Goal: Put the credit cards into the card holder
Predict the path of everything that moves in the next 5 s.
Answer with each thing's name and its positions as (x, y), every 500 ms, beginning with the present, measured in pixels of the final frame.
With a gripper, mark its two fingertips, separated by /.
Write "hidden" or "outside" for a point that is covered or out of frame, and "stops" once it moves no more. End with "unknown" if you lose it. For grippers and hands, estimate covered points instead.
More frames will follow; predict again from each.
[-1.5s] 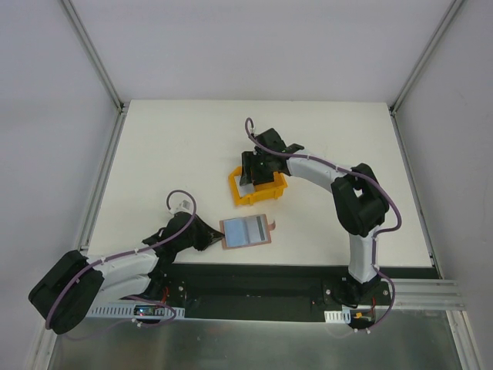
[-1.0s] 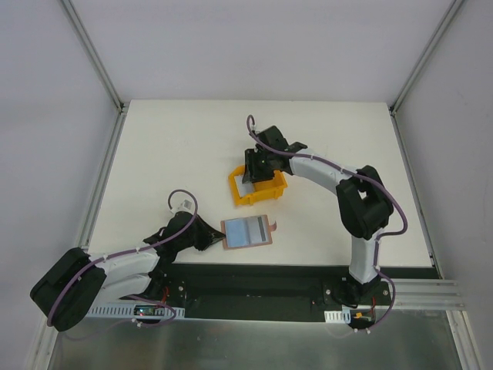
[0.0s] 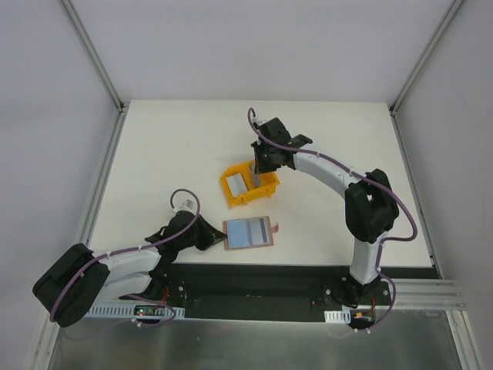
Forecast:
silver credit card: (255, 177) (255, 196) (254, 215) (254, 227) (253, 229) (253, 231) (250, 232) (242, 234) stops
robot's right gripper: (257, 171)/(257, 171) (266, 166)/(266, 166) (263, 221)/(263, 221) (258, 226)/(258, 226) (258, 231)/(258, 231) (256, 228)/(256, 228) (254, 228)/(254, 228) (244, 231)/(244, 231) (250, 230)/(255, 231) (242, 232)/(246, 233) (243, 226)/(253, 224)

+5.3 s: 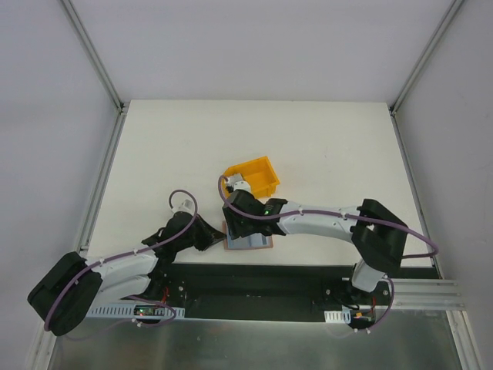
silver credit card: (238, 235) (238, 235) (238, 235) (238, 235) (238, 235) (238, 235) (238, 235) (238, 235) (241, 235) (246, 234) (253, 234)
robot's right gripper: (231, 232)/(244, 227) (231, 236)/(244, 230) (230, 237)/(245, 231) (230, 236)/(245, 230) (235, 234)/(249, 228) (234, 234)/(249, 227) (230, 235)/(245, 228) (230, 235)/(246, 228) (233, 235)/(249, 228) (240, 232)/(254, 225) (248, 229)/(262, 223)

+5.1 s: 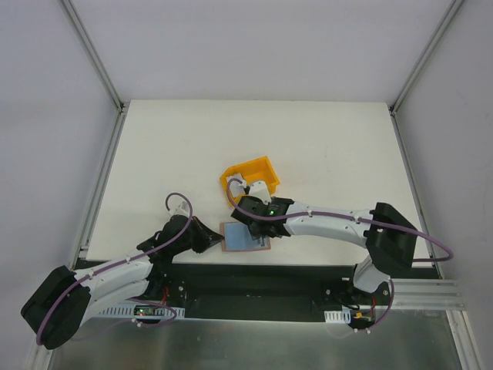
robot's right gripper: (259, 229)/(274, 224) (264, 213)/(281, 209) (240, 182)/(257, 179) (234, 187)/(250, 183) (234, 183)/(245, 182) (237, 183)/(244, 183) (239, 181)/(242, 181) (235, 180)/(248, 179) (234, 186)/(245, 185) (235, 185)/(242, 185) (236, 183)/(239, 183)

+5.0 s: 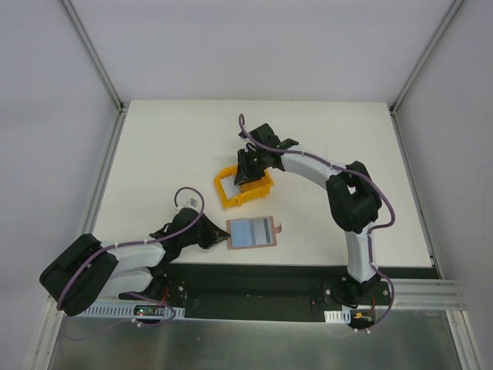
yellow plastic bin: (243, 185) (239, 186) (235, 187) (235, 187) (235, 187) (233, 188) (227, 189) (225, 188) stops
gold credit card: hidden hidden hidden hidden hidden hidden (228, 186) (234, 173) (248, 195) (253, 222) (252, 227)
stack of white cards: (230, 187) (226, 188) (222, 190) (222, 190) (221, 190) (220, 191) (215, 193) stops
robot's right gripper: (236, 183)/(239, 183) (241, 181)/(241, 181) (244, 181)/(251, 179) (224, 182)/(236, 180) (220, 191)/(233, 189) (221, 190)/(229, 189) (226, 188)/(227, 187) (233, 175)/(233, 175) (252, 190)/(252, 190) (258, 230)/(258, 230) (254, 229)/(254, 229)

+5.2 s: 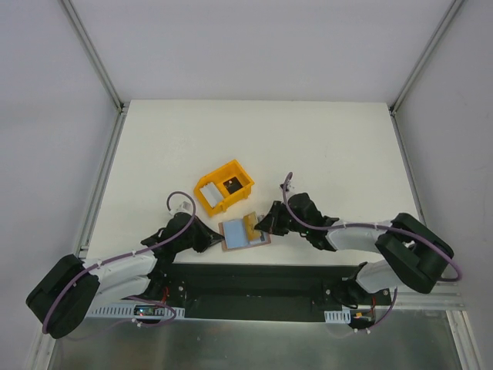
gold credit card: (252, 227) (250, 228) (249, 228) (249, 228) (248, 231) (248, 232) (247, 232) (246, 233) (240, 234) (238, 235) (236, 236)
robot's right gripper: (255, 227)/(255, 227) (254, 228)/(254, 228) (252, 228)/(252, 228) (252, 229)/(252, 229) (252, 231)/(252, 231) (251, 233)/(251, 233) (251, 234)/(251, 234) (249, 234)/(249, 234) (243, 235)/(246, 236) (238, 234)/(246, 234) (236, 238)/(242, 236)

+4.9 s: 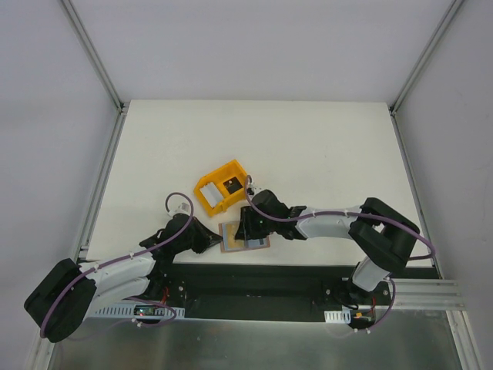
gold credit card: (236, 236) (236, 236) (236, 236) (236, 236) (236, 236) (236, 236) (236, 236) (240, 236) (246, 236) (253, 236) (255, 235)
robot's right gripper: (236, 237)/(242, 236) (238, 236)/(250, 233) (228, 236)/(243, 230) (229, 237)/(245, 231) (227, 236)/(243, 229) (226, 236)/(243, 229) (225, 236)/(242, 227) (231, 234)/(245, 226) (239, 230)/(253, 222) (262, 229)/(277, 224) (247, 180)/(264, 177)

